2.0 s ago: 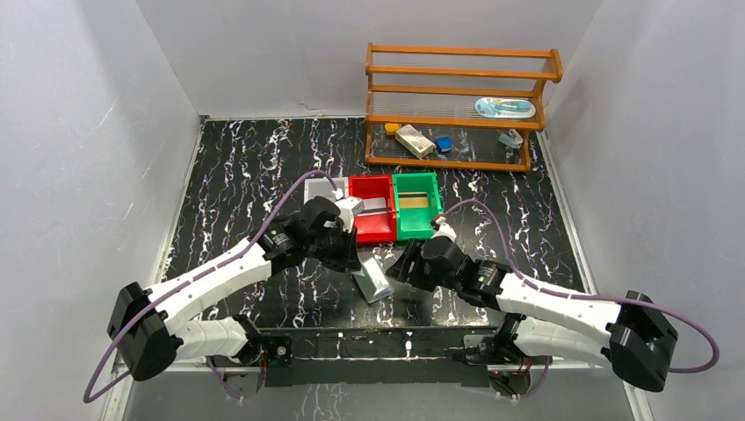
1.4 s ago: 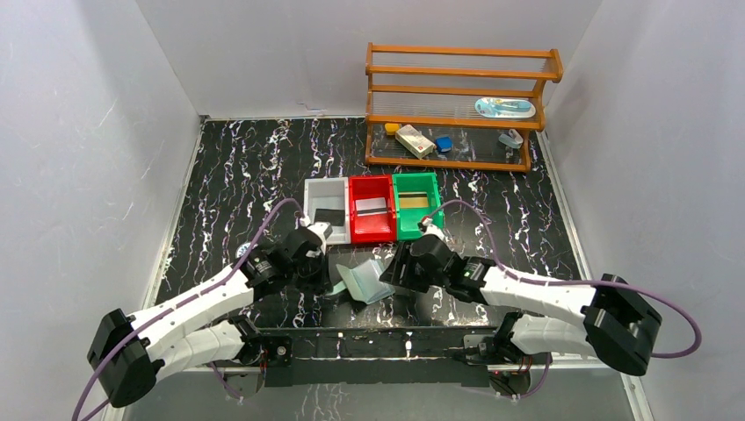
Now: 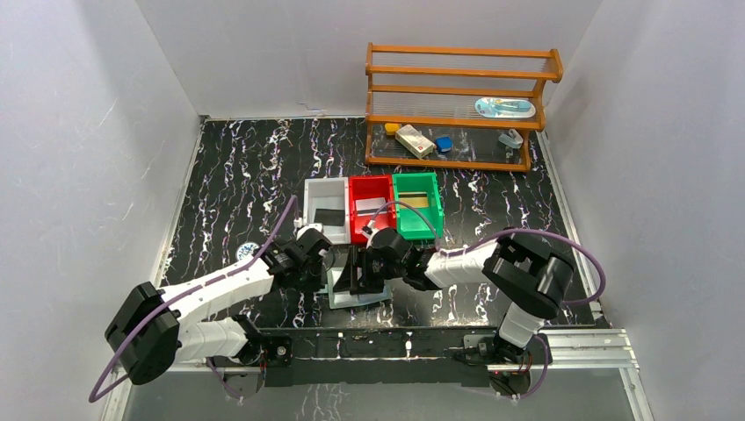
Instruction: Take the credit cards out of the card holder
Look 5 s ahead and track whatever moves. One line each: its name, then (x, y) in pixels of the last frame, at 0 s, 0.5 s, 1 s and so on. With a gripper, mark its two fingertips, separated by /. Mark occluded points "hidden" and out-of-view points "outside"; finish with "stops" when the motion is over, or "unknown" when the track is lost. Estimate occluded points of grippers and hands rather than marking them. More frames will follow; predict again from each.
robot's left gripper: (315, 284)/(316, 285) (312, 265)/(336, 266) (343, 267)/(353, 267) (337, 279)/(344, 279) (341, 282)/(347, 282) (350, 280)/(357, 280) stops
robot's right gripper: (334, 288)/(350, 291) (344, 285)/(352, 288) (346, 285)/(353, 288) (344, 283)/(355, 286) (368, 281)/(379, 283) (367, 282)/(377, 285) (367, 283)/(376, 286) (367, 282)/(376, 286) (367, 282)/(376, 286) (367, 281)/(376, 286) (373, 280)/(383, 284)

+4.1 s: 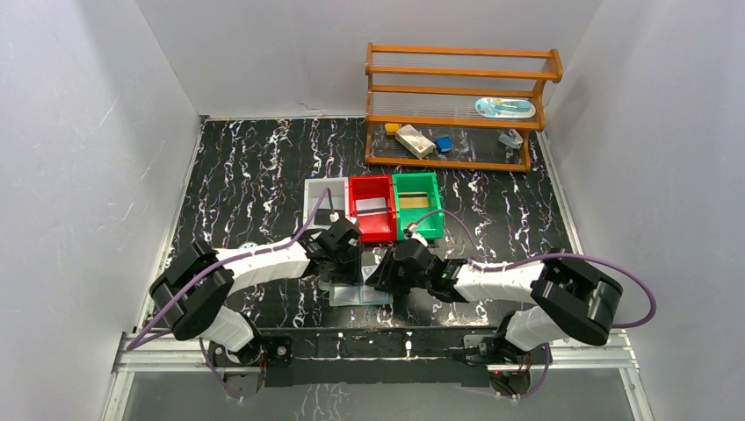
robot's left gripper: (353, 282)/(360, 282) (352, 282)/(357, 282) (353, 282)/(359, 282) (353, 282)/(359, 282) (346, 283)/(354, 282) (349, 284)/(356, 282) (353, 284)/(356, 284) (353, 285)/(354, 285) (350, 285)/(358, 284) (341, 285)/(349, 283) (338, 286)/(350, 283)

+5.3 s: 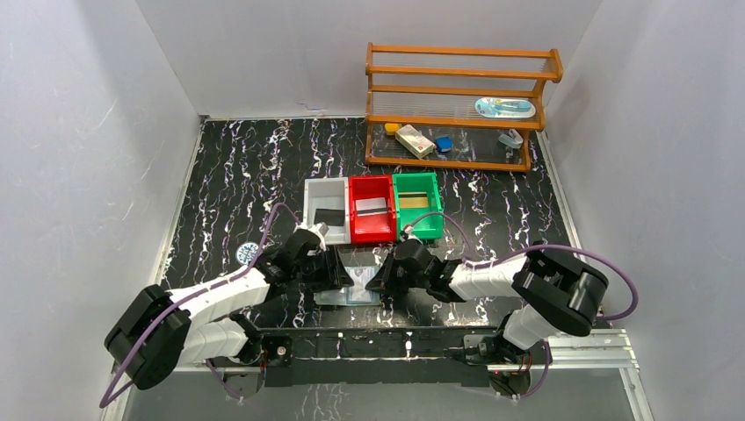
robot's left gripper: (341, 284)/(352, 282) (351, 287)/(357, 284) (346, 287)/(353, 283) (350, 286)/(354, 284) stops
robot's right gripper: (368, 286)/(370, 287) (369, 286)/(371, 287) (369, 286)/(371, 287) (368, 286)/(371, 287) (368, 285)/(372, 287) (368, 285)/(371, 287) (367, 285)/(371, 287) (370, 282)/(379, 286) (380, 284)/(385, 287) (376, 281)/(382, 283) (373, 282)/(379, 283)

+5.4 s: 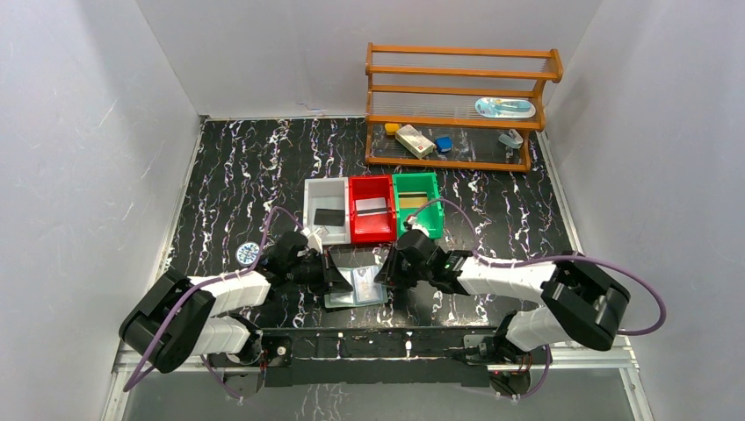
robot's right gripper: (376, 278)/(381, 280) (371, 280)/(377, 281) (367, 281)/(371, 282) stops

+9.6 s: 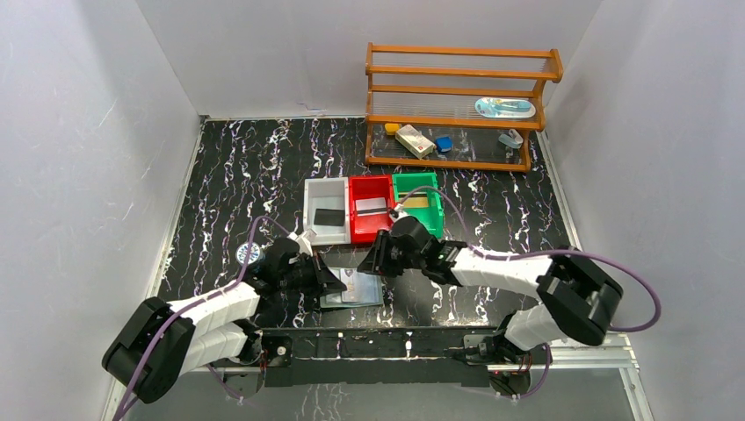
silver credit card: (347, 285) (348, 285) (346, 283) (341, 271) (350, 260) (357, 254) (359, 252) (366, 245) (380, 216) (374, 219) (370, 224)
robot's left gripper: (345, 287)/(346, 287) (345, 287)/(348, 286) (344, 282)/(345, 282) (336, 269)/(338, 269) (348, 255)/(349, 254) (354, 253)/(355, 253) (355, 253)/(356, 253) (331, 249)/(349, 246) (296, 241)/(325, 239) (284, 240)/(317, 238) (270, 237)/(304, 233)
robot's right gripper: (358, 269)/(365, 270) (357, 283)/(361, 284) (359, 281)/(363, 283) (356, 269)/(369, 272) (372, 254)/(384, 258) (364, 251)/(368, 253) (363, 255)/(363, 255) (369, 243)/(369, 243) (386, 211)/(386, 211) (379, 205)/(379, 205) (378, 205)/(378, 205)

